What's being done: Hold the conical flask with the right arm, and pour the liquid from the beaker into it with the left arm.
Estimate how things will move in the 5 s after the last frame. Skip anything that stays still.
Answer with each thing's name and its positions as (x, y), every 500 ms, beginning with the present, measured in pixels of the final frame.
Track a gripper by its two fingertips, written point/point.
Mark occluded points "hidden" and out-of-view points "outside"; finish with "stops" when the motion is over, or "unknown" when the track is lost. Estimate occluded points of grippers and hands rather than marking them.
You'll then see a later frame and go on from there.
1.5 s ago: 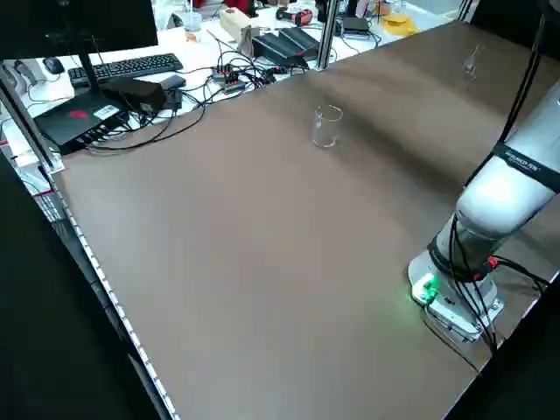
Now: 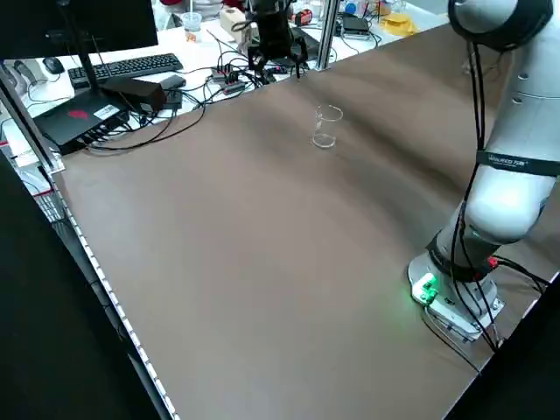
left gripper: (261, 82)/(299, 77) (277, 92)/(296, 81) (293, 101)/(294, 86) (307, 110)/(293, 91) (315, 119)/(300, 99) (323, 128)/(308, 106) (331, 133)/(315, 111) (335, 133)/(319, 111) (334, 139)/(318, 117) (334, 137)/(318, 115) (333, 135)/(317, 114)

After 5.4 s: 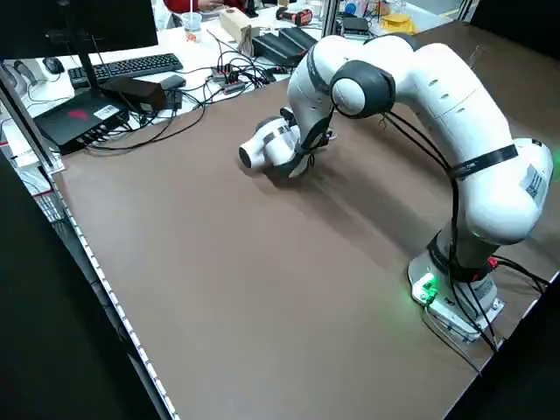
left gripper: (333, 133)/(317, 112) (325, 132)/(311, 110) (320, 131)/(305, 109) (321, 137)/(306, 114) (328, 136)/(313, 114) (331, 134)/(316, 112) (332, 132)/(317, 110) (332, 130)/(318, 108) (335, 129)/(319, 107) (337, 128)/(322, 106) (340, 126)/(324, 106)
right gripper: outside outside outside (490, 14)/(516, 17) (489, 21)/(512, 25) (486, 28)/(507, 33) (482, 33)/(503, 38) (478, 38)/(499, 44) (477, 41)/(496, 46) (476, 43)/(494, 49) (475, 46)/(491, 51)

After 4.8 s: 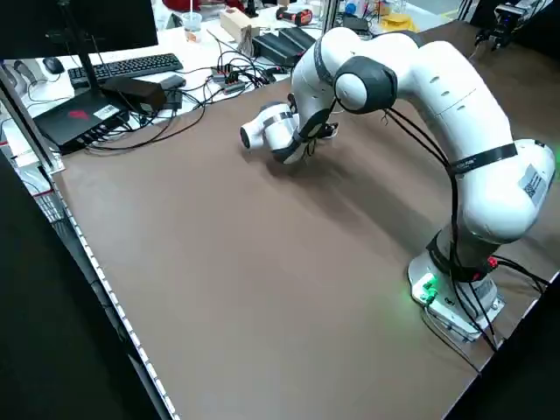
clear glass beaker: (328, 119) (330, 119) (331, 118) (333, 118) (333, 118) (334, 116) (336, 111) (352, 87) (368, 64) (380, 57) (386, 56)
clear conical flask: (472, 63) (472, 63) (472, 63) (471, 63) (469, 63) (462, 61) (453, 61) (430, 69) (408, 77) (406, 82) (405, 85)
left gripper: (339, 127)/(323, 106) (341, 125)/(325, 105) (344, 124)/(327, 105) (345, 124)/(329, 107) (346, 123)/(330, 107) (346, 118)/(330, 103) (348, 111)/(332, 97) (364, 87)/(348, 74) (381, 64)/(365, 52) (392, 57)/(377, 46) (398, 57)/(383, 46)
right gripper: (475, 45)/(493, 50) (475, 47)/(489, 52) (474, 50)/(484, 54) (473, 49)/(481, 53) (471, 48)/(477, 51) (463, 46)/(470, 49) (454, 45)/(460, 48) (431, 53)/(437, 56) (408, 60)/(414, 64) (406, 64)/(413, 68) (406, 67)/(412, 71)

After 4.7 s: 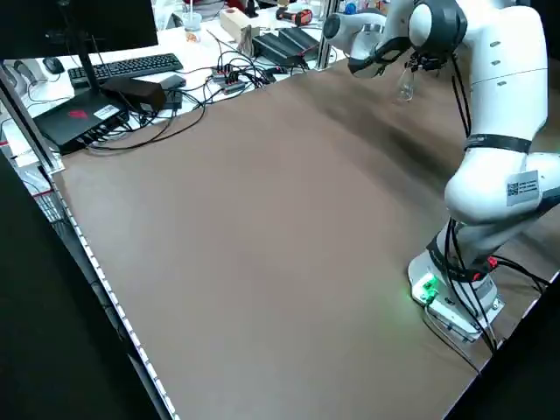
clear glass beaker: (384, 55) (386, 57) (389, 59) (390, 60) stops
left gripper: (396, 54)/(381, 44) (399, 59)/(384, 47) (401, 63)/(387, 50) (403, 67)/(390, 52) (403, 67)/(391, 51) (403, 68)/(393, 51) (403, 70)/(396, 51) (402, 70)/(396, 50) stops

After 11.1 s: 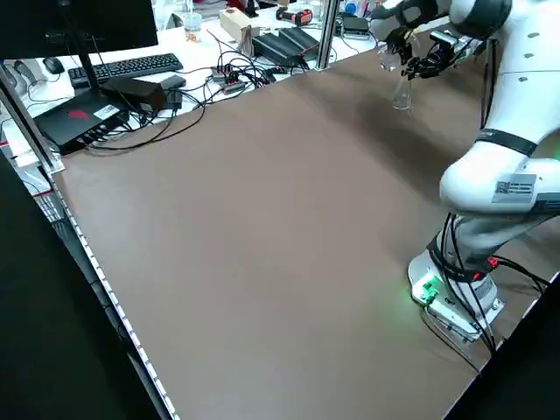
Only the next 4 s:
clear glass beaker: (396, 52) (372, 60) (349, 70) (337, 88) (325, 106) (316, 121) stops
clear conical flask: (403, 92) (403, 83) (406, 75) (423, 71) (441, 66) (457, 62) (466, 59) (476, 57) hidden
left gripper: (406, 62)/(397, 44) (381, 69)/(369, 51) (358, 77)/(343, 60) (347, 96)/(332, 79) (337, 115)/(321, 97) (326, 129)/(310, 111) (315, 123)/(300, 103) (305, 118)/(289, 96) (303, 95)/(281, 78)
right gripper: (403, 73)/(409, 78) (404, 65)/(410, 69) (408, 57)/(414, 62) (426, 53)/(432, 57) (444, 49)/(450, 53) (461, 45)/(467, 49) (472, 42)/(481, 47) (483, 39)/(494, 44) outside

